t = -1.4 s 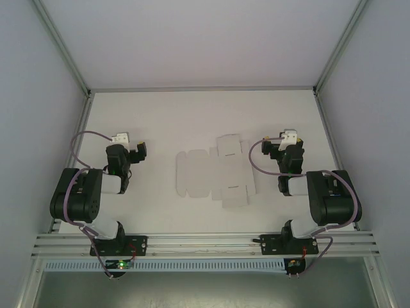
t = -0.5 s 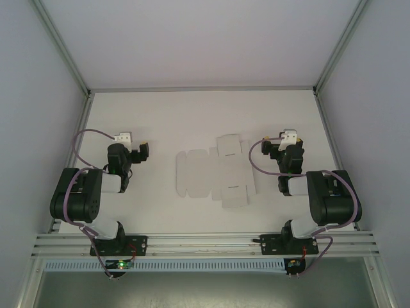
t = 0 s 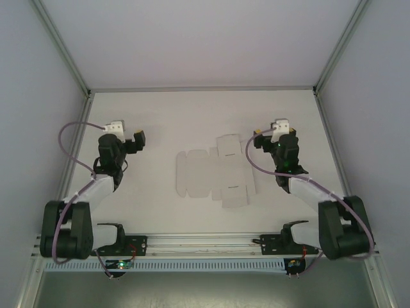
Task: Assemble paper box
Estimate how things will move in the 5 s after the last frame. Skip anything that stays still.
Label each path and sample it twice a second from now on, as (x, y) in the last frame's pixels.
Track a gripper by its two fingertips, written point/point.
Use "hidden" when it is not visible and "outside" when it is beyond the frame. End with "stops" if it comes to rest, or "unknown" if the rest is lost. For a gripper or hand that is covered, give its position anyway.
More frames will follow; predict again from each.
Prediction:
white paper box blank: (217, 171) (217, 171) (217, 171) (217, 167) (217, 159) (215, 151) (213, 145) (211, 153) (204, 164) (196, 175) (196, 178)
robot's left gripper: (119, 131)/(141, 130) (150, 154)/(168, 151) (172, 169)/(188, 165) (190, 165)/(196, 163) (191, 155)/(192, 155) (184, 147)/(184, 147) (180, 146)/(181, 146) (171, 146)/(178, 146) (149, 146)/(171, 143) (181, 129)/(199, 137) (197, 131)/(208, 147)
robot's right gripper: (260, 128)/(283, 127) (230, 155)/(250, 151) (230, 167)/(250, 165) (231, 167)/(250, 165) (235, 158)/(256, 156) (248, 150)/(261, 150) (246, 151)/(248, 151) (245, 154)/(245, 154) (235, 158)/(235, 158) (225, 154)/(226, 154) (224, 156)/(224, 156)

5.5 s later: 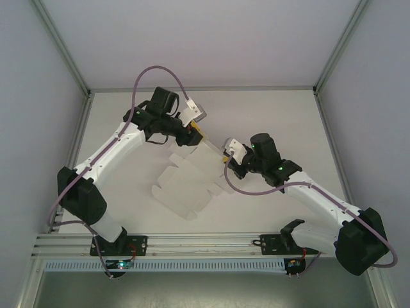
white paper box blank: (195, 176) (201, 174) (201, 169) (200, 170) (199, 172) (199, 172) (199, 171) (199, 172) (200, 172) (200, 173) (199, 175)
robot's left gripper: (203, 133)/(206, 138) (212, 139)/(213, 140) (216, 134)/(218, 136) (209, 122)/(224, 138) (199, 124)/(216, 140) (189, 118)/(207, 133) (186, 126)/(204, 140) (174, 121)/(193, 128) (176, 121)/(193, 129) (183, 122)/(200, 133) (192, 129)/(208, 143)

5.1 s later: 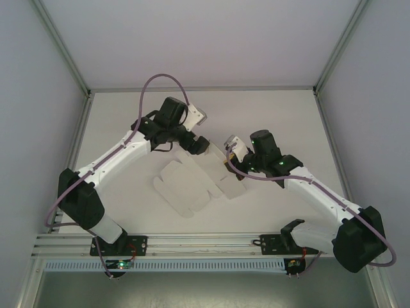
white paper box blank: (199, 176) (200, 166) (201, 165) (200, 167) (201, 165) (199, 166) (200, 165) (199, 165) (196, 170) (197, 178) (200, 184)
robot's left gripper: (192, 129)/(208, 144) (193, 127)/(216, 134) (182, 126)/(206, 133) (165, 140)/(183, 144) (170, 145)/(180, 147) (178, 144)/(180, 145) (178, 145)/(179, 145) (175, 152)/(175, 152) (184, 158)/(184, 158) (187, 166)/(187, 166) (193, 171)/(196, 173)
robot's right gripper: (224, 161)/(224, 161) (220, 155)/(220, 155) (223, 155)/(223, 155) (225, 152)/(225, 152) (226, 152)/(226, 152) (225, 152)/(225, 152) (227, 146)/(227, 146) (226, 143)/(227, 143) (216, 147)/(216, 147) (211, 151)/(211, 151) (213, 156)/(213, 156)

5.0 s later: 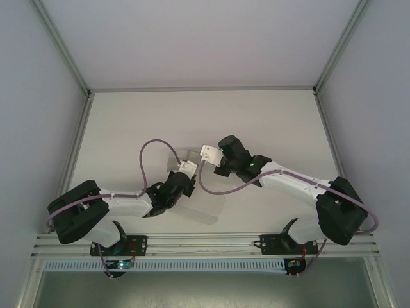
white paper box blank: (200, 184) (200, 179) (200, 174) (202, 174) (203, 176) (202, 176) (201, 176) (200, 175) (201, 176) (201, 177) (200, 183)
robot's left gripper: (193, 172)/(195, 173) (162, 162)/(184, 170) (140, 168)/(162, 165) (139, 169)/(160, 165) (167, 188)/(175, 186) (180, 192)/(181, 192) (180, 189)/(181, 189) (172, 188)/(175, 188) (134, 160)/(154, 150) (154, 152)/(173, 148) (169, 157)/(184, 157)
robot's right gripper: (213, 156)/(213, 156) (214, 158)/(214, 158) (214, 150)/(214, 150) (210, 155)/(210, 155) (211, 155)/(211, 155) (209, 156)/(210, 156) (207, 162)/(207, 162) (207, 158)/(207, 158) (207, 156)/(207, 156) (209, 154)/(209, 154) (211, 159)/(211, 159)

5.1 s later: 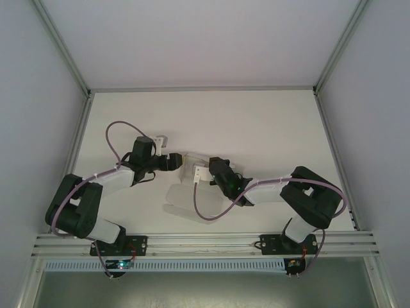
white paper box blank: (200, 184) (201, 184) (201, 184) (202, 188) (205, 192) (205, 192) (203, 190) stops
robot's left gripper: (170, 158)/(183, 158) (174, 162)/(183, 164) (182, 165)/(189, 169) (182, 171)/(188, 176) (187, 175)/(193, 180) (189, 177)/(194, 182) (191, 171)/(192, 172) (189, 168)/(190, 168) (187, 167)/(191, 169) (185, 167)/(191, 169) (190, 164)/(191, 165)
robot's right gripper: (211, 159)/(211, 159) (209, 158)/(209, 158) (209, 159)/(209, 159) (208, 164)/(208, 164) (211, 170)/(211, 170) (211, 173)/(211, 173) (213, 171)/(213, 171) stops

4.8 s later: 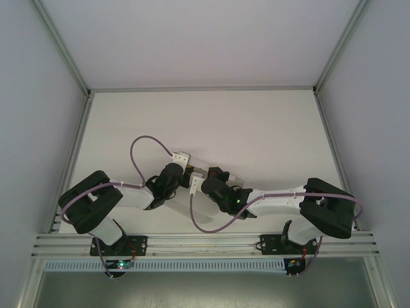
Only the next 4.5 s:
white paper box blank: (201, 188) (202, 187) (202, 187) (199, 188) (198, 187) (193, 182) (188, 179) (186, 181) stops
robot's left gripper: (188, 164)/(193, 166) (189, 163)/(191, 163) (183, 162)/(191, 164) (181, 166)/(190, 168) (189, 166)/(189, 166) (176, 156)/(176, 156) (171, 160)/(172, 160) (172, 162)/(173, 162) (171, 166)/(172, 166) (165, 165)/(166, 165)
robot's right gripper: (210, 169)/(210, 169) (210, 168)/(210, 168) (210, 168)/(210, 168) (211, 170)/(211, 170) (211, 169)/(211, 169) (203, 168)/(219, 146) (218, 147)/(242, 135) (208, 160)/(229, 146) (203, 157)/(224, 146) (219, 162)/(241, 155)

